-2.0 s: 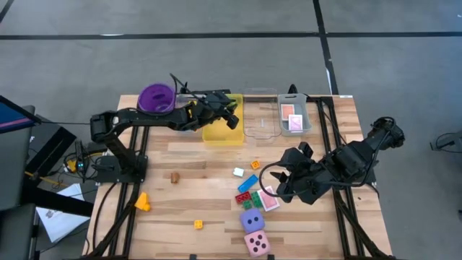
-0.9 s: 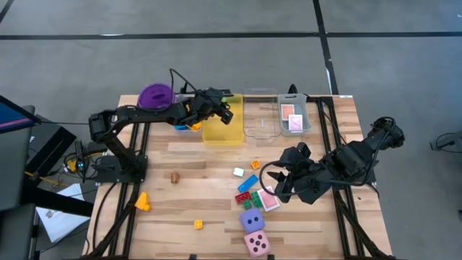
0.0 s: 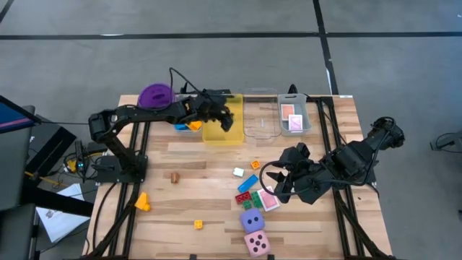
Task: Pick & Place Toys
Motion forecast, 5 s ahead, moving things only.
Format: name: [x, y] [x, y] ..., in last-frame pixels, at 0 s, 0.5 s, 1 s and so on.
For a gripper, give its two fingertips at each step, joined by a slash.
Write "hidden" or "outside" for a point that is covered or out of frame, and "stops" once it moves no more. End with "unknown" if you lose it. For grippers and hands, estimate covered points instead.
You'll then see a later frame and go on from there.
robot's left gripper: [230, 109]/[235, 115] [243, 155]/[241, 165] [242, 170]/[239, 184] [241, 170]/[238, 183] [245, 167]/[244, 180] [241, 165]/[240, 178] [237, 166]/[236, 179] [237, 166]/[238, 179] [240, 165]/[240, 178] [240, 167]/[240, 177] [236, 168]/[237, 177]
robot's right gripper: [267, 173]/[272, 165] [267, 173]/[272, 164] [266, 173]/[271, 165] [266, 173]/[270, 165] [266, 173]/[271, 165] [266, 173]/[271, 165] [263, 176]/[268, 167] [255, 189]/[260, 180] stops

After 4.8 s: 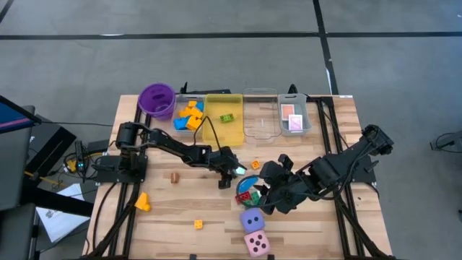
pale mint brick: [240, 170] [240, 170] [246, 156] [240, 129] [229, 117] [231, 139] stops
robot's left gripper: [235, 168]/[236, 177] [237, 168]/[238, 176] [244, 167]/[244, 172] [235, 122]/[239, 126] [223, 101]/[230, 106] [237, 125]/[241, 133] [245, 154]/[246, 168] [253, 154]/[258, 168] [256, 155]/[262, 168] [252, 160]/[258, 173] [251, 161]/[257, 173]
robot's right gripper: [254, 185]/[259, 177] [254, 185]/[258, 176] [253, 184]/[258, 175] [253, 183]/[258, 175] [253, 183]/[258, 175] [267, 176]/[271, 167] [299, 150]/[303, 141] [312, 145]/[314, 136] [320, 143]/[321, 134] stops

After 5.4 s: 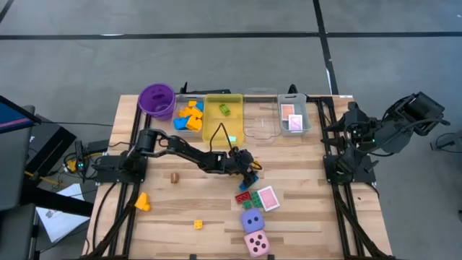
small orange brick: [256, 165] [259, 163] [264, 145] [244, 102] hidden hidden [238, 134] stops
robot's left gripper: [251, 161]/[257, 172] [253, 163]/[257, 169] [270, 152]/[273, 157] [244, 100]/[249, 104] [221, 95]/[227, 98] [224, 100]/[234, 106] [238, 128]/[244, 139] [238, 151]/[244, 163] [248, 169]/[253, 182] [251, 173]/[257, 185] [245, 178]/[251, 190]

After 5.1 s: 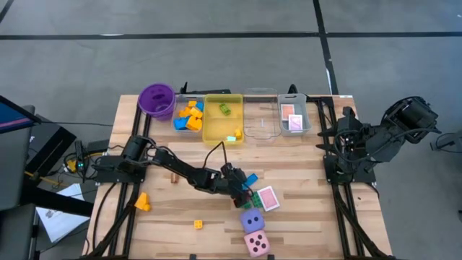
long blue brick: [248, 183] [248, 183] [248, 182] [251, 173] [249, 144] [230, 100] [230, 118] [231, 125] stops
robot's left gripper: [244, 178]/[249, 190] [239, 180]/[244, 192] [238, 181]/[243, 192] [241, 183]/[243, 188] [247, 138]/[251, 142] [223, 99]/[229, 101] [220, 101]/[228, 104] [233, 118]/[240, 124] [239, 162]/[242, 173] [244, 191]/[249, 203] [237, 191]/[242, 203]
robot's right gripper: [316, 146]/[317, 136] [316, 146]/[317, 136] [316, 145]/[317, 136] [315, 143]/[317, 133] [314, 138]/[317, 128] [314, 136]/[317, 126] [314, 134]/[317, 125] [314, 134]/[317, 124] [313, 134]/[316, 125] [307, 138]/[311, 129] [302, 140]/[306, 130]

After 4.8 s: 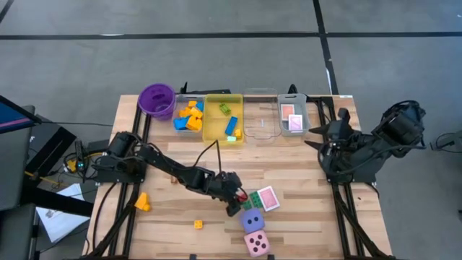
red brick: [240, 199] [240, 199] [241, 196] [241, 193] [240, 180] [239, 177] [244, 175] [235, 123] [224, 113] hidden hidden
robot's left gripper: [238, 191]/[243, 203] [236, 193]/[241, 206] [236, 197]/[242, 208] [235, 186]/[242, 196] [233, 174]/[241, 184] [235, 176]/[240, 182] [244, 175]/[246, 178] [239, 118]/[242, 120] [223, 98]/[227, 100] [223, 102]/[232, 106] [247, 132]/[251, 141]
robot's right gripper: [305, 141]/[308, 131] [301, 137]/[305, 128] [301, 138]/[305, 129] [301, 139]/[305, 129] [302, 139]/[306, 129] [301, 134]/[306, 125] [300, 129]/[306, 120] [300, 129]/[305, 120] [299, 129]/[304, 120] [298, 138]/[302, 129] [297, 150]/[300, 140]

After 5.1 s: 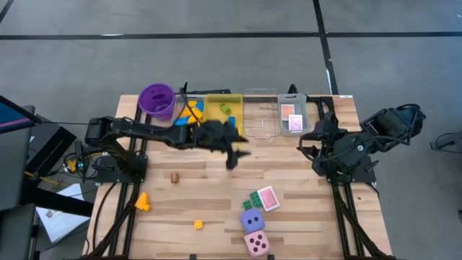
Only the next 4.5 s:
robot's left gripper: [249, 142]/[251, 153] [258, 172]/[257, 183] [264, 191]/[261, 202] [262, 194]/[256, 204] [254, 199]/[248, 207] [248, 195]/[242, 204] [245, 187]/[241, 195] [257, 186]/[251, 195] [258, 194]/[252, 203] [249, 195]/[244, 202]
robot's right gripper: [297, 148]/[300, 138] [297, 148]/[301, 141] [293, 157]/[297, 149] [278, 172]/[284, 165] [272, 174]/[278, 168] [269, 169]/[275, 164] [268, 168]/[274, 163] [267, 168]/[273, 163] stops

